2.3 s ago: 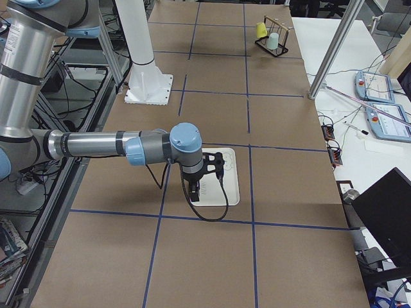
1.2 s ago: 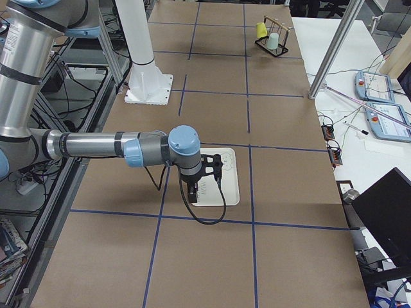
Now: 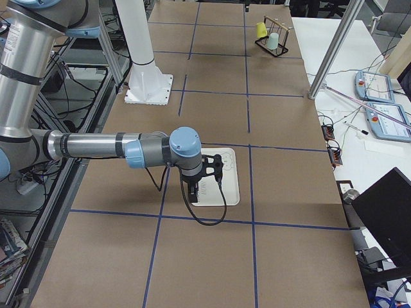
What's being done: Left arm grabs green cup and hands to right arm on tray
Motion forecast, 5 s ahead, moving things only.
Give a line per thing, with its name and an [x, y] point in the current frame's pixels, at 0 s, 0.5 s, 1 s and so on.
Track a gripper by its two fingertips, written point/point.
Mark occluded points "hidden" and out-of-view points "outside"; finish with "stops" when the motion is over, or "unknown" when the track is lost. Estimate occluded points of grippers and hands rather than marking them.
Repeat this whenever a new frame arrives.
pale green cup: [273, 41] [273, 41] [273, 41] [273, 41] [273, 41] [270, 42] [258, 46] [247, 50] [233, 56] [220, 57] [211, 53]
robot's left gripper: [244, 12]/[245, 15] [258, 23]/[260, 29] [269, 31]/[272, 38] [272, 34]/[274, 42] [270, 40]/[272, 47] [272, 37]/[273, 43] [270, 17]/[271, 23] [249, 38]/[251, 42] [228, 61]/[231, 61] [216, 61]/[220, 55] [204, 59]/[208, 49]
robot's right gripper: [195, 177]/[195, 198] [196, 176]/[197, 197] [196, 175]/[198, 196] [196, 175]/[198, 196] [197, 174]/[198, 196] [197, 174]/[199, 195] [197, 170]/[199, 191] [210, 140]/[213, 159] [217, 96]/[218, 115] [209, 60]/[208, 79] [199, 43]/[197, 61]

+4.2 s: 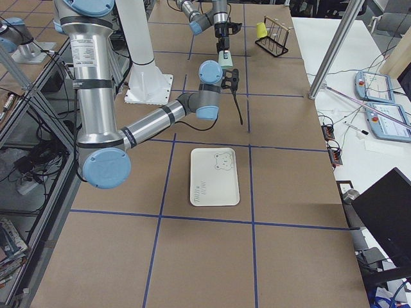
pale green cup: [225, 59] [216, 55] [206, 51] [202, 49] [202, 49] [201, 49] [202, 48] [204, 49] [209, 54] [217, 65] [230, 98]
robot's left gripper: [221, 63]/[225, 61] [211, 61]/[214, 52] [199, 57]/[203, 46] [193, 56]/[198, 46] [191, 57]/[197, 46] [193, 57]/[199, 46] [194, 57]/[199, 46] [202, 58]/[209, 43] [209, 53]/[216, 38] [229, 53]/[235, 39] [234, 58]/[240, 52]
robot's right gripper: [216, 76]/[215, 95] [203, 49]/[202, 68] [197, 41]/[195, 59] [196, 36]/[195, 54] [197, 36]/[196, 53] [196, 37]/[195, 50] [196, 42]/[195, 45] [195, 42]/[195, 42] [196, 41]/[195, 42] [217, 58]/[217, 59] [236, 92]/[236, 93]

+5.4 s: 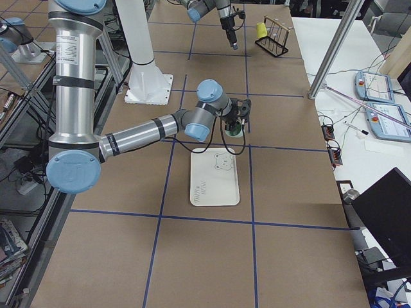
pale green cup: [234, 129] [219, 153] [212, 165] [213, 168] [215, 170] [214, 171] stops
robot's left gripper: [232, 49]/[235, 52] [230, 37]/[230, 44] [227, 31]/[226, 38] [226, 30]/[225, 38] [226, 30]/[225, 38] [226, 30]/[225, 38] [226, 30]/[225, 37] [224, 24]/[221, 32] [224, 9]/[219, 15] outside/[216, 2] outside/[215, 2]
robot's right gripper: [237, 122]/[237, 122] [217, 155]/[217, 156] [209, 157]/[209, 157] [211, 160]/[211, 161] [213, 163]/[213, 163] [212, 167]/[212, 167] [212, 157]/[214, 165] [214, 153]/[216, 170] [206, 173]/[209, 193] [198, 178]/[199, 199] [196, 179]/[197, 201]

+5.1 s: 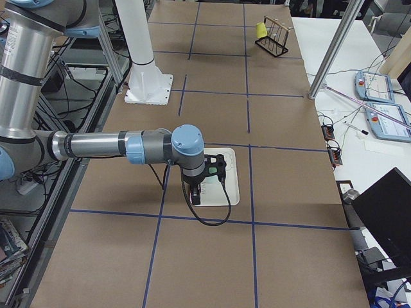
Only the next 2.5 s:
robot's right gripper: [197, 179]/[198, 201] [197, 180]/[199, 201] [199, 181]/[200, 203] [199, 180]/[200, 202] [203, 175]/[204, 197] [205, 174]/[206, 196]

